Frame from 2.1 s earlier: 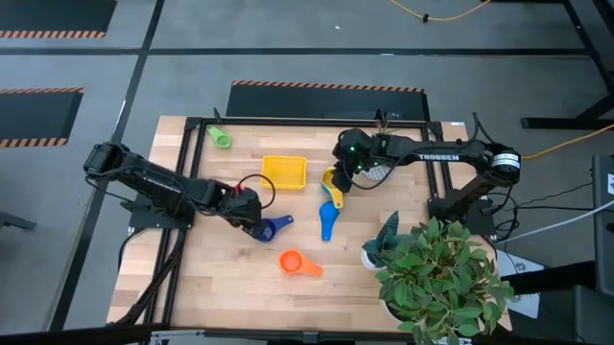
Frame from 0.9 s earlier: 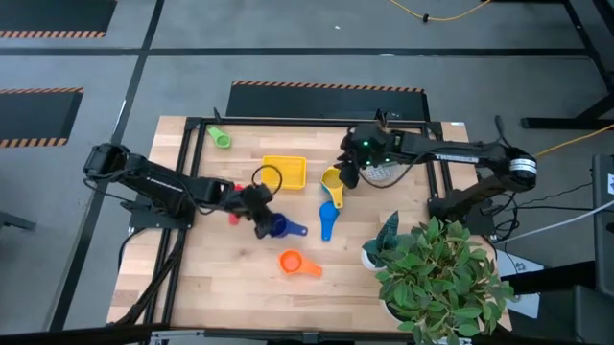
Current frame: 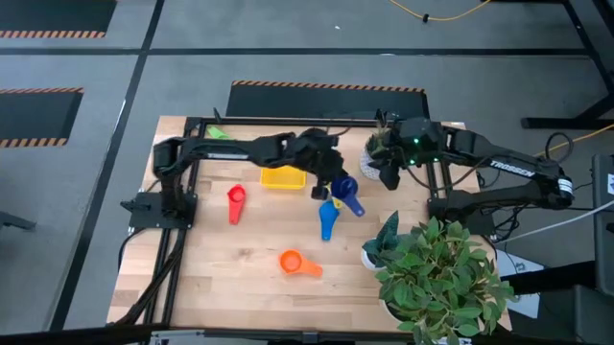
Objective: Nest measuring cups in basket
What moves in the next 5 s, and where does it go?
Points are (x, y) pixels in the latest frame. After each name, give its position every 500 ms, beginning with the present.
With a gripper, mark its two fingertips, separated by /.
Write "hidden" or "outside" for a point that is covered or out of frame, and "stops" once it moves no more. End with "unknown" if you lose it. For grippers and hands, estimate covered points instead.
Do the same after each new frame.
dark blue measuring cup: (347, 193) (343, 189) (340, 186) stops
robot's left gripper: (348, 174)/(348, 175) (344, 168)/(344, 168) (341, 169)/(341, 170) (339, 167)/(338, 169) (332, 182)/(332, 184) (323, 214)/(323, 215) (310, 236)/(310, 236) (294, 239)/(294, 240) (289, 235)/(289, 236) stops
robot's right gripper: (370, 165)/(373, 158) (372, 167)/(375, 160) (372, 167)/(375, 160) (372, 167)/(375, 160) (369, 179)/(372, 173) (360, 192)/(362, 186) (359, 196)/(361, 191) (358, 193)/(361, 188) (356, 198)/(359, 193) (351, 200)/(354, 195) (346, 208)/(348, 202)

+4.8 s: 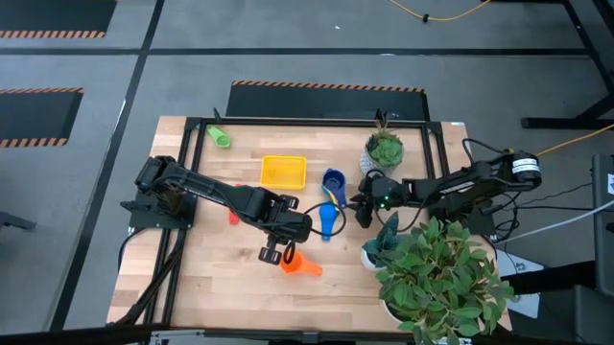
orange measuring cup: (298, 264) (298, 264) (298, 264) (298, 264) (298, 264) (296, 264) (293, 264) (298, 257) (328, 227) (335, 196) (337, 188)
robot's left gripper: (289, 235)/(289, 236) (289, 235)/(289, 236) (280, 237)/(283, 245) (278, 250)/(284, 256) (279, 250)/(285, 256) (282, 248)/(288, 254) (284, 251)/(289, 256) (290, 247)/(290, 248) (326, 209)/(326, 209) (339, 172)/(339, 172) (342, 173)/(342, 173)
robot's right gripper: (347, 205)/(350, 200) (346, 209)/(348, 203) (346, 208)/(348, 202) (347, 208)/(348, 202) (347, 208)/(348, 202) (347, 208)/(348, 202) (347, 208)/(348, 202) (350, 208)/(351, 202) (360, 203)/(362, 197) (363, 197)/(365, 192) (363, 198)/(365, 192)

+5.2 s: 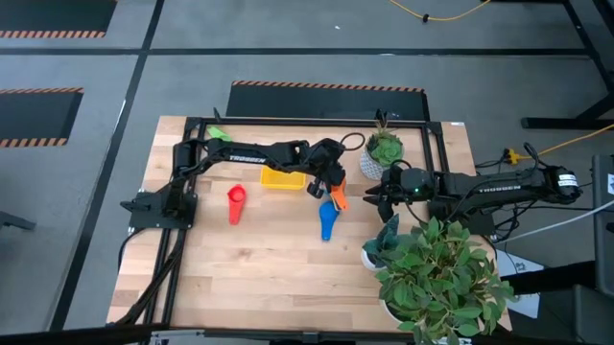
robot's left gripper: (342, 172)/(341, 173) (342, 170)/(341, 173) (343, 171)/(341, 175) (343, 171)/(341, 175) (342, 171)/(341, 176) (331, 166)/(331, 170) (324, 157)/(326, 164) (329, 162)/(330, 169) (328, 165)/(330, 172) stops

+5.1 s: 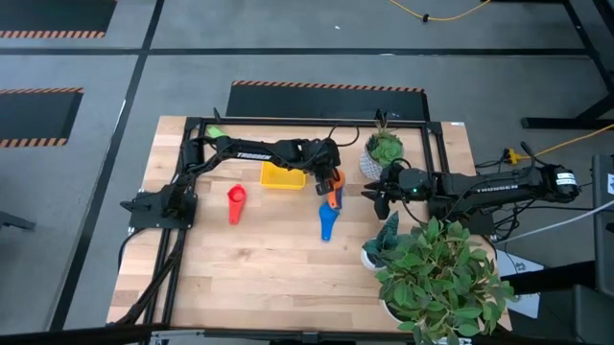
robot's left gripper: (330, 168)/(331, 172) (331, 168)/(331, 169) (327, 168)/(327, 168) (327, 171)/(327, 172) (326, 171)/(328, 174) (319, 187)/(321, 191) (320, 202)/(322, 207) (324, 206)/(326, 210) (329, 202)/(330, 206) stops
robot's right gripper: (362, 192)/(364, 186) (362, 192)/(365, 186) (362, 192)/(365, 187) (362, 192)/(365, 187) (362, 192)/(365, 187) (364, 200)/(367, 195) (367, 193)/(370, 188) (361, 193)/(364, 189) (353, 196)/(356, 191) (341, 200)/(345, 195) (341, 201)/(345, 196)

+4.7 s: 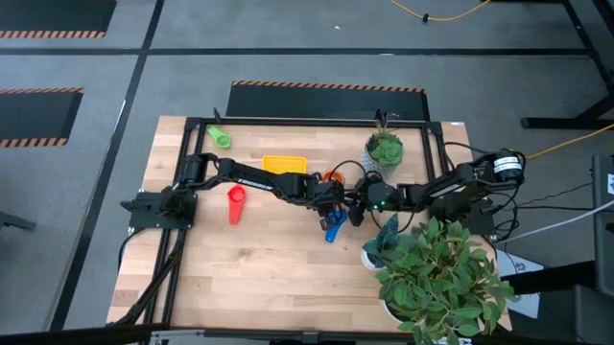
robot's left gripper: (332, 201)/(334, 205) (323, 214)/(324, 219) (322, 232)/(321, 240) (333, 233)/(329, 244) (333, 235)/(329, 245) (334, 231)/(330, 241) (333, 228)/(330, 236) (331, 230)/(330, 233) (330, 232)/(330, 232) (329, 239)/(329, 239) (330, 239)/(330, 239)

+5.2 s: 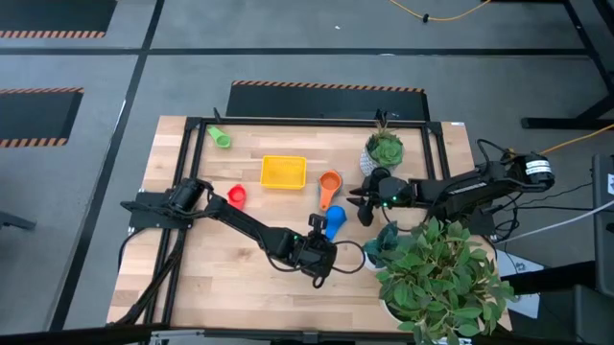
light blue measuring cup: (334, 222) (345, 216) (345, 198) (327, 166) (335, 178) (343, 178) (345, 182) stops
robot's left gripper: (330, 239)/(330, 239) (341, 233)/(341, 233) (347, 219)/(347, 219) (325, 185)/(325, 185) (328, 192)/(328, 192) (326, 189)/(326, 189) (325, 192)/(325, 192) stops
robot's right gripper: (347, 199)/(350, 193) (362, 198)/(364, 192) (369, 195)/(371, 188) (369, 194)/(371, 188) (367, 195)/(369, 188) (359, 190)/(361, 183) (357, 186)/(358, 179) stops

